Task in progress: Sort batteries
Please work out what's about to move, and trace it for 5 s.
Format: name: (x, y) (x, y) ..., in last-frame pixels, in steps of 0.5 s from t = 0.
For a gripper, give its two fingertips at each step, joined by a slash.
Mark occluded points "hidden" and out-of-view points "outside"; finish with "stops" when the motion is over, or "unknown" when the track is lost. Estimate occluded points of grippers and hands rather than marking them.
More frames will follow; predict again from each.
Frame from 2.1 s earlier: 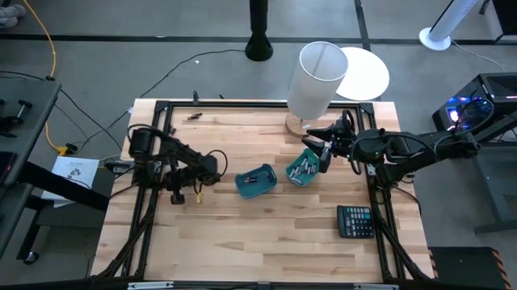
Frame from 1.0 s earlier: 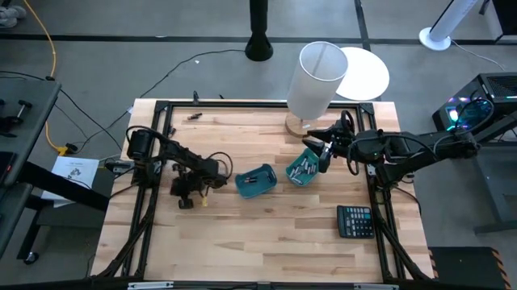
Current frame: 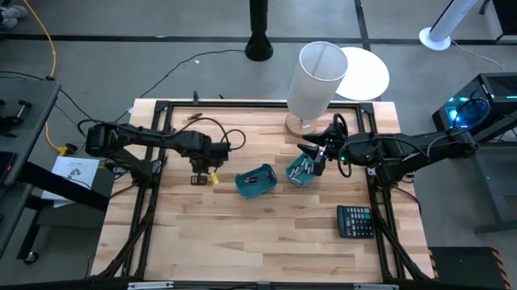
black battery: (196, 115) (196, 115) (196, 115) (196, 115) hidden hidden hidden (234, 146) hidden (264, 189) (264, 189)
robot's left gripper: (203, 165)/(203, 168) (205, 172)/(201, 183) (205, 177)/(202, 188) (227, 167)/(227, 167) (217, 146)/(218, 149) (209, 140)/(209, 149) (207, 150)/(208, 157) (234, 148)/(234, 149) (251, 175)/(253, 181) (203, 121)/(212, 129) (192, 109)/(201, 115)

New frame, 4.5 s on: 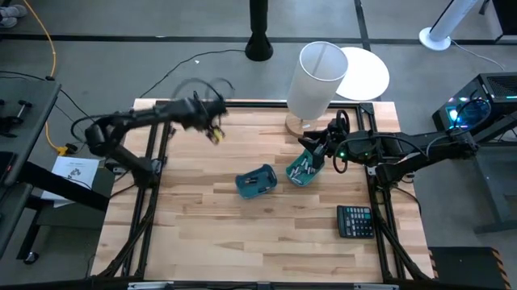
black and copper battery: hidden hidden hidden (192, 123) (187, 140) (181, 158) (175, 172) (174, 179) hidden hidden hidden
robot's left gripper: (203, 121)/(212, 129) (192, 109)/(201, 115) (198, 108)/(203, 116) (196, 116)/(199, 121) (204, 122)/(204, 122) (238, 152)/(238, 152) (250, 175)/(251, 180) (187, 173)/(190, 182) (172, 177)/(172, 186) (171, 184)/(170, 193) (199, 173)/(200, 174)

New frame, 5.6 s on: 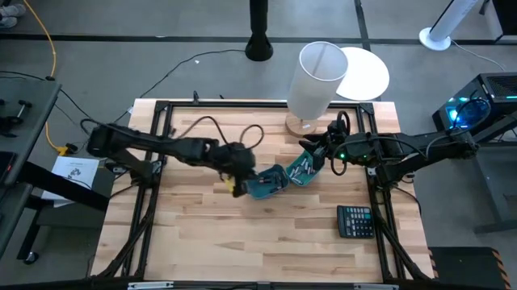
black battery: (173, 131) hidden hidden hidden hidden hidden hidden (212, 138) (220, 138) hidden hidden
robot's left gripper: (256, 175)/(256, 176) (230, 155)/(235, 166) (169, 156)/(179, 161) (164, 156)/(165, 156) (163, 157)/(163, 157) (176, 150)/(176, 150) (196, 139)/(198, 139) (211, 132)/(217, 130) (214, 140)/(221, 139) (216, 144)/(222, 145) (215, 143)/(216, 143)

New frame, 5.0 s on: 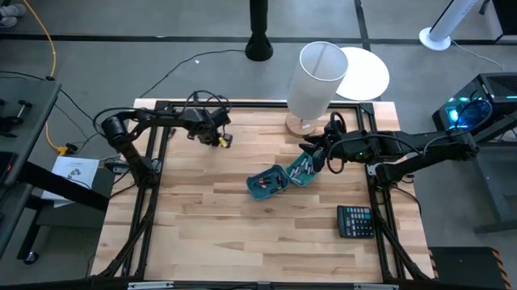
robot's left gripper: (215, 143)/(216, 143) (233, 146)/(233, 147) (265, 188)/(265, 190) (224, 133)/(230, 143) (170, 133)/(180, 138) (171, 130)/(180, 136) (170, 125)/(179, 131) (172, 126)/(177, 132) (172, 126)/(177, 132) (171, 133)/(177, 138) (175, 133)/(182, 137)

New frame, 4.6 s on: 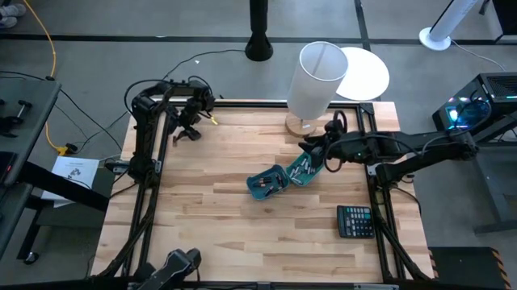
black and copper battery: (174, 141) (174, 141) (174, 141) (174, 141) hidden hidden hidden hidden (263, 192) stops
robot's left gripper: (171, 134)/(176, 139) (175, 132)/(182, 135) (172, 136)/(180, 137) (172, 144)/(180, 143) (180, 139)/(181, 139) (229, 152)/(230, 152) (265, 173)/(266, 176) (221, 138)/(229, 146) (178, 124)/(186, 127) (173, 123)/(173, 124) (172, 122)/(172, 122)
robot's right gripper: (299, 144)/(305, 139) (292, 151)/(298, 146) (292, 151)/(297, 146) (292, 152)/(297, 146) (291, 153)/(296, 148) (291, 147)/(295, 142) (295, 136)/(300, 131) (295, 137)/(299, 131) (295, 137)/(300, 131) (294, 138)/(298, 132) (295, 128)/(299, 123)

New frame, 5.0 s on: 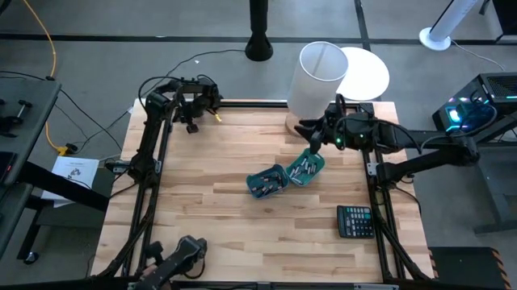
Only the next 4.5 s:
robot's left gripper: (172, 122)/(172, 122) (175, 130)/(175, 130) (188, 124)/(188, 124) (177, 119)/(177, 119) (184, 118)/(184, 118) (176, 130)/(176, 130) (169, 126)/(169, 126) (168, 130)/(168, 130) (172, 134)/(172, 134) (184, 128)/(184, 128)
robot's right gripper: (295, 128)/(299, 123) (294, 126)/(298, 122) (296, 119)/(300, 114) (295, 120)/(299, 115) (296, 119)/(299, 114) (297, 114)/(301, 109) (298, 112)/(301, 108) stops

